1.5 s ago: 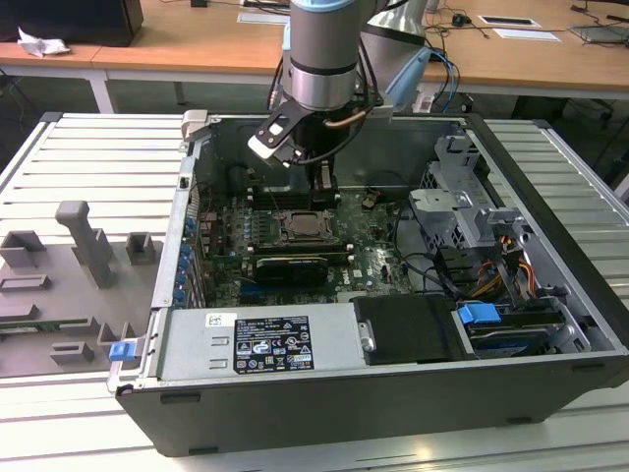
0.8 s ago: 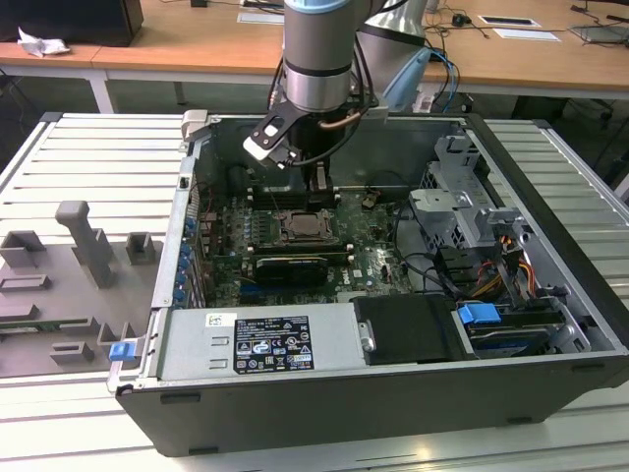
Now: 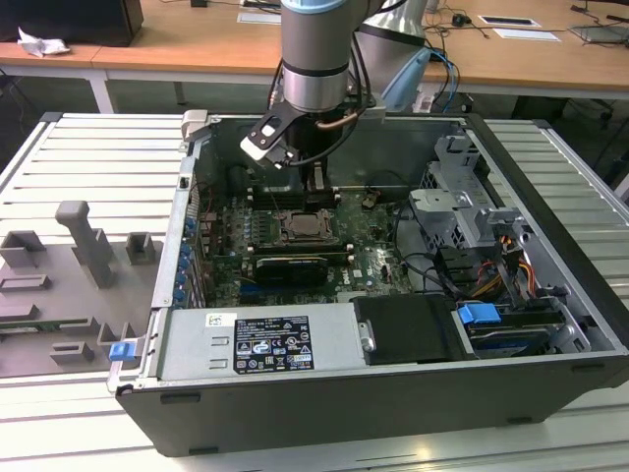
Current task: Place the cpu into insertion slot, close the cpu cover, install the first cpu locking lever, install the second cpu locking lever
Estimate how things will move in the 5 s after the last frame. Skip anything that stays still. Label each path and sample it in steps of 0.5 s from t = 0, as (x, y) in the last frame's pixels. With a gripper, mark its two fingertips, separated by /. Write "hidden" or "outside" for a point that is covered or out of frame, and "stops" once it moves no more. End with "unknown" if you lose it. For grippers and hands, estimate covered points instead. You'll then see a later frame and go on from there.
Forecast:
gripper: (311, 214)/(311, 214) (311, 213)/(311, 212) (311, 211)/(311, 210) (311, 209)/(311, 209) (312, 206)/(312, 206) (312, 203)/(312, 202) (312, 199)/(312, 199) (313, 195)/(313, 195) stops

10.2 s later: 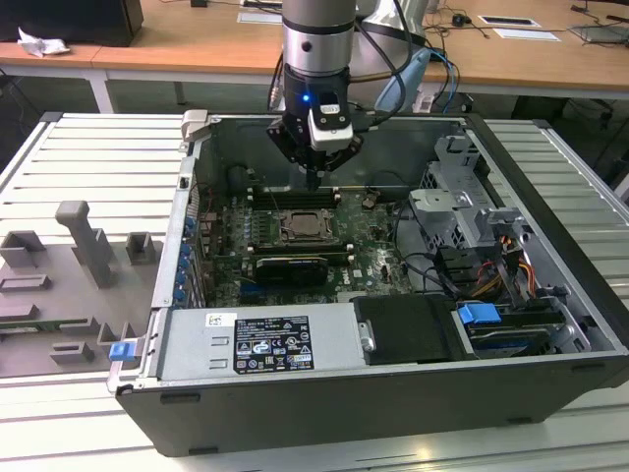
gripper: (313, 191)/(313, 191) (313, 191)/(313, 191) (313, 191)/(313, 191) (313, 190)/(312, 190) (312, 190)/(312, 190) (308, 190)/(308, 190) (298, 193)/(298, 193) (284, 196)/(284, 196) (273, 196)/(273, 196) (266, 196)/(266, 196) (261, 196)/(260, 196)

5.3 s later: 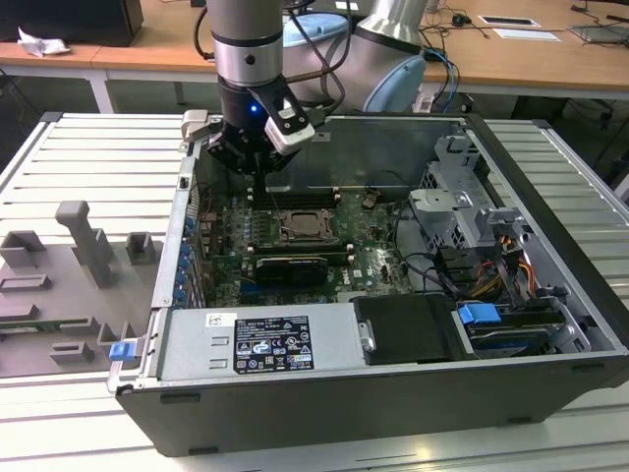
thin metal CPU locking lever: (274, 200) (274, 200) (274, 200) (283, 201) (293, 202) (300, 203) stops
gripper: (260, 196)/(260, 196) (260, 195)/(260, 195) (259, 193)/(259, 193) (260, 191)/(260, 191) (277, 190)/(277, 190) (286, 191)/(285, 191) (287, 192)/(286, 192) (287, 190)/(287, 190) (287, 191)/(287, 191) (291, 193)/(291, 193) (295, 195)/(294, 195)

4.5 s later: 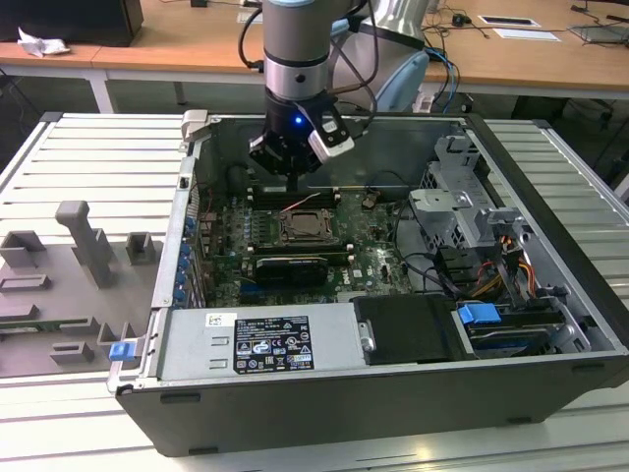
gripper: (291, 193)/(291, 193) (295, 195)/(294, 195) (296, 198)/(295, 199) (297, 200)/(297, 200) (299, 201)/(298, 201) (300, 201)/(300, 201) (303, 203)/(302, 203) (307, 204)/(307, 204) (310, 205)/(309, 205) stops

